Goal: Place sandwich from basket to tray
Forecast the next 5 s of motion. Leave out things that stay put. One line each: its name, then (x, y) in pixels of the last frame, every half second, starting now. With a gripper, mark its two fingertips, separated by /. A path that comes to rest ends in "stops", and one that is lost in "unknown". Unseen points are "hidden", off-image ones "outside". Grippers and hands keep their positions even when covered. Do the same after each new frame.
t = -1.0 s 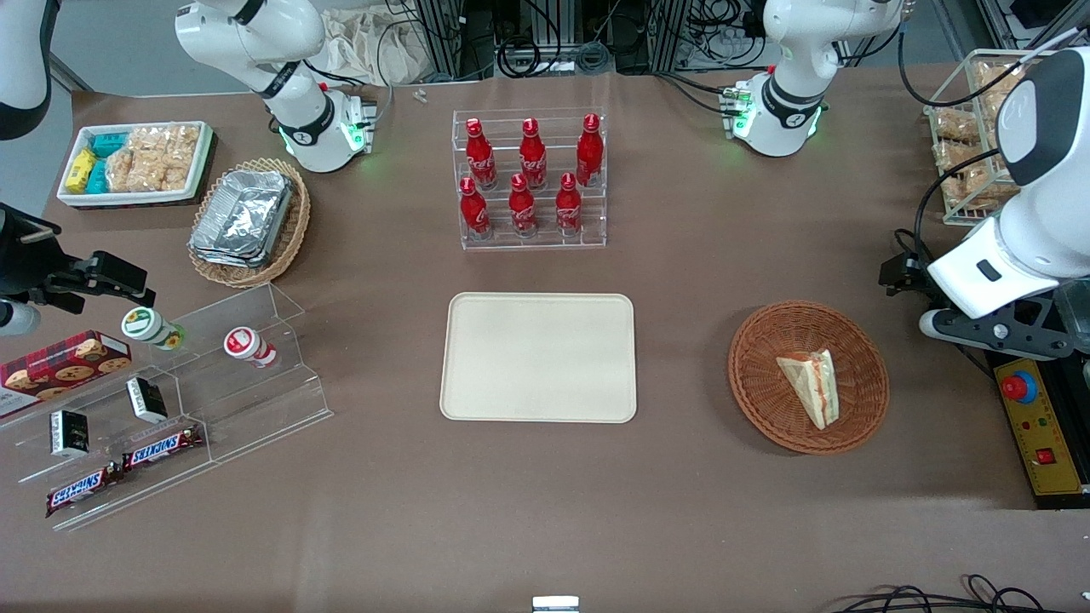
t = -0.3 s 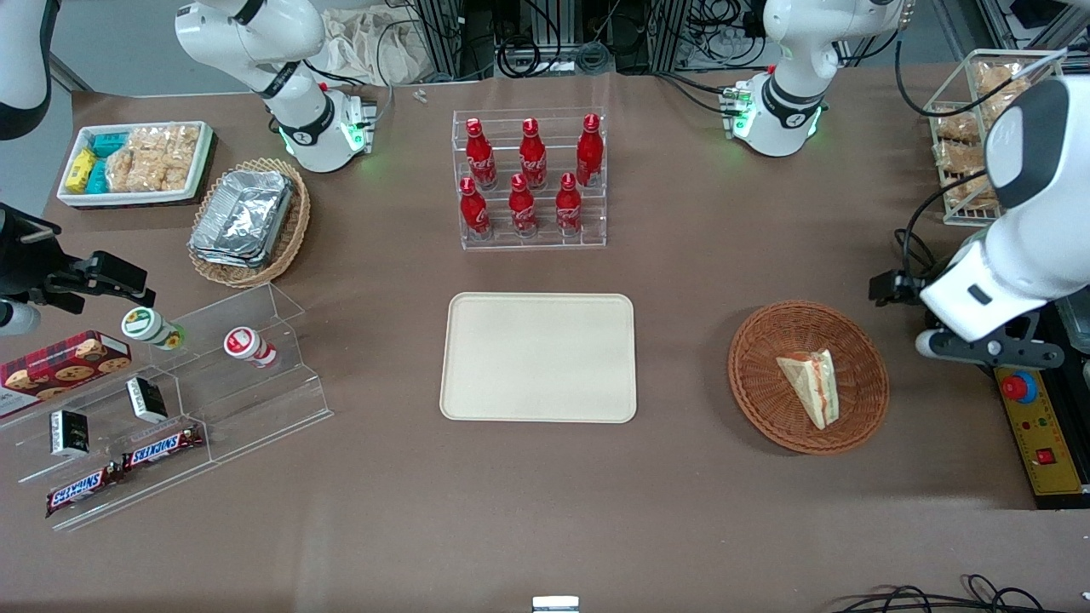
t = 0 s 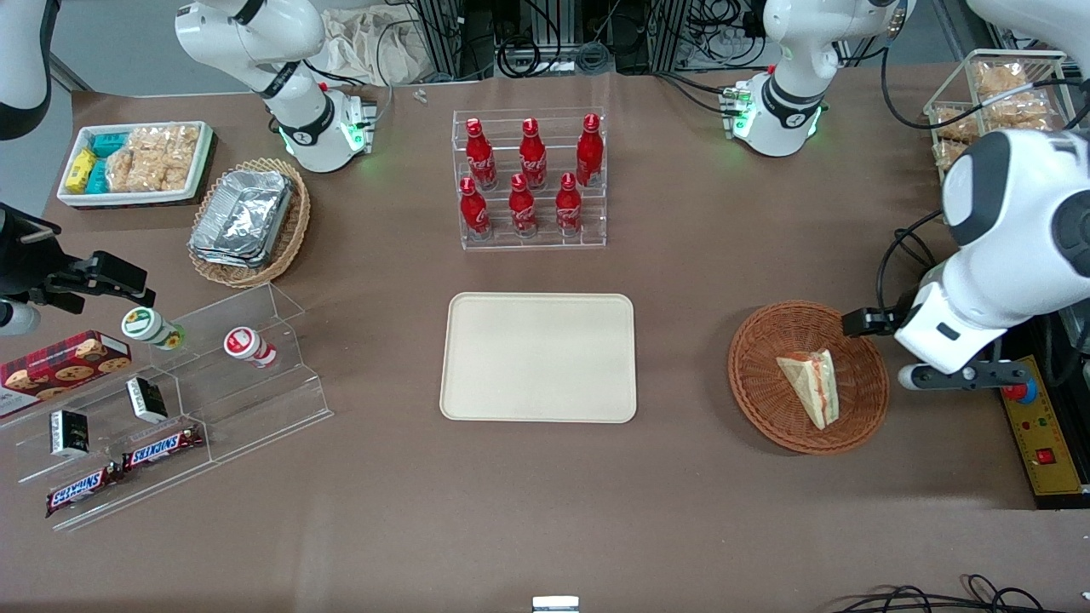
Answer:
gripper: (854, 341)/(917, 337) (827, 359)/(879, 347) (818, 367)/(865, 352) (813, 374)/(859, 357) (804, 382)/(850, 363) (823, 386)/(874, 368) (806, 385)/(857, 369) (801, 388)/(845, 369) (794, 386)/(830, 368) (803, 385)/(818, 378) (848, 375)/(859, 371)

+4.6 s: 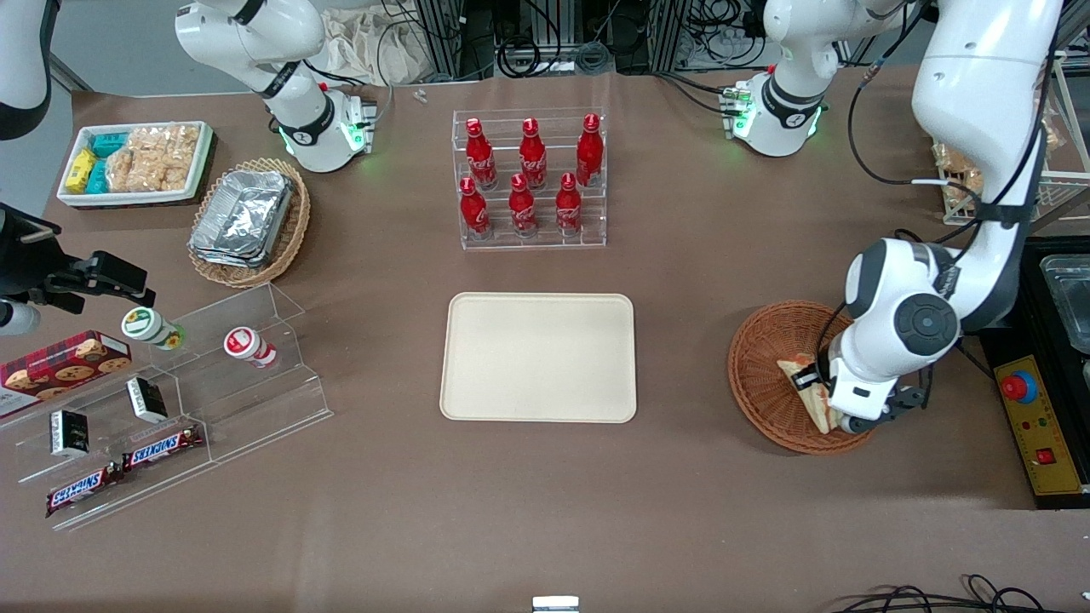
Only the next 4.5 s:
triangular sandwich: (814, 390) (792, 367) (770, 345) (653, 352) hidden hidden hidden (605, 363) stops
gripper: (808, 385)/(823, 378) (860, 369)/(871, 364) (790, 337)/(802, 334) (647, 327)/(658, 326) (608, 345)/(618, 345) (603, 348)/(612, 348) (590, 353)/(630, 353) (619, 355)/(671, 349) (672, 354)/(728, 344) (811, 323)/(875, 323)

